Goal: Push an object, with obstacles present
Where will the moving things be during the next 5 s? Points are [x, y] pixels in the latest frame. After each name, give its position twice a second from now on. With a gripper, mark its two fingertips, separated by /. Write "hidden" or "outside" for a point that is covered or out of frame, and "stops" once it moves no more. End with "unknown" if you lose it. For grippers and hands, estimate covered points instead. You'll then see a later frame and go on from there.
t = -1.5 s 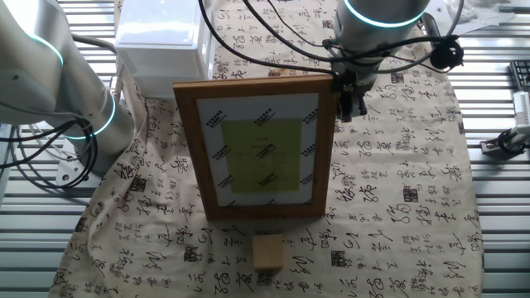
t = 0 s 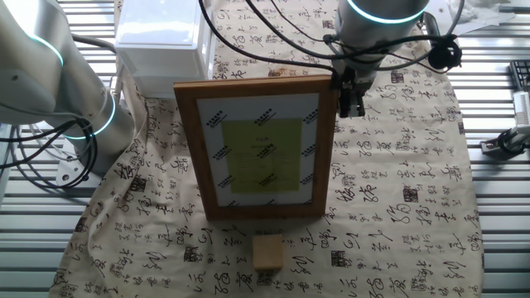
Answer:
gripper: [338, 107]/[338, 107] [338, 107]/[338, 107] [348, 117]/[348, 117] [348, 147]/[348, 147] [352, 165]/[352, 165] [346, 184]/[346, 184] [325, 205]/[325, 205] [286, 226]/[286, 226] [261, 236]/[261, 236] [242, 239]/[242, 239] [241, 242]/[241, 242]

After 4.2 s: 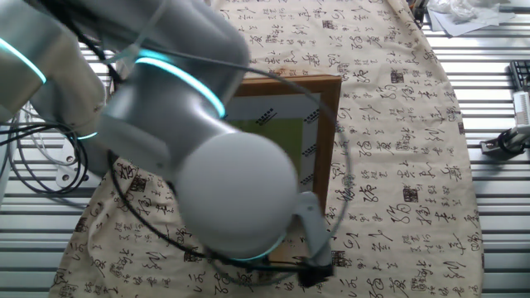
gripper: [252, 238]/[252, 238] [241, 241]/[241, 241] [240, 242]/[240, 242] [241, 243]/[241, 243] [238, 242]/[238, 242] stops

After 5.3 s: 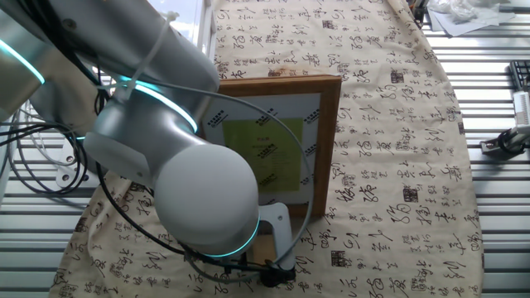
small wooden cube: [267, 252] [267, 252] [267, 252] [267, 252] [267, 252] [267, 252] [268, 252] [273, 252] [277, 251] [282, 250] [285, 250]
gripper: [237, 243]/[237, 243] [237, 243]/[237, 243] [237, 243]/[237, 243] [237, 245]/[237, 245] [240, 246]/[240, 246] [241, 249]/[241, 249] [243, 250]/[243, 250] [248, 250]/[248, 250] [252, 249]/[252, 249] [258, 247]/[258, 247] [261, 246]/[261, 246]

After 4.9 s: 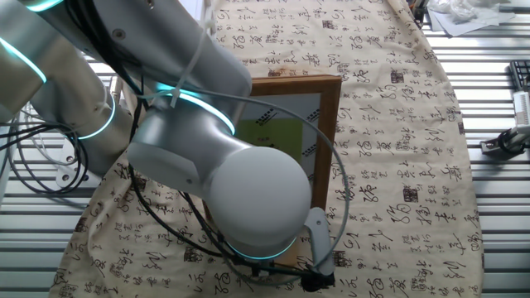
small wooden cube: [285, 250] [286, 250] [287, 250] [287, 250] [287, 250] [290, 250] [296, 249] [301, 249] hidden hidden hidden
gripper: [260, 246]/[260, 246] [262, 245]/[262, 245] [261, 246]/[261, 246] [261, 246]/[261, 246] [261, 246]/[261, 246] [261, 247]/[261, 247] [264, 247]/[264, 247] [278, 249]/[278, 249] [293, 250]/[293, 250] [310, 249]/[310, 249] [326, 244]/[326, 244]

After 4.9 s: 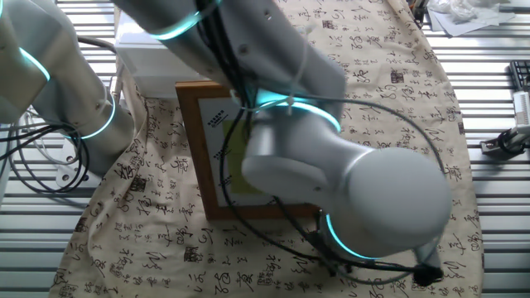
gripper: [324, 245]/[324, 245] [333, 240]/[333, 240] [339, 234]/[339, 234] [348, 227]/[348, 227] stops

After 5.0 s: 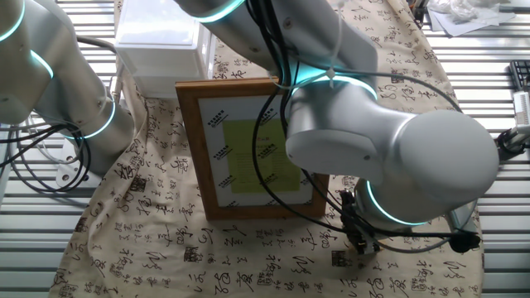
gripper: [347, 227]/[347, 227] [348, 228]/[348, 228] [340, 232]/[340, 232] [340, 235]/[340, 235] [338, 241]/[338, 241] stops

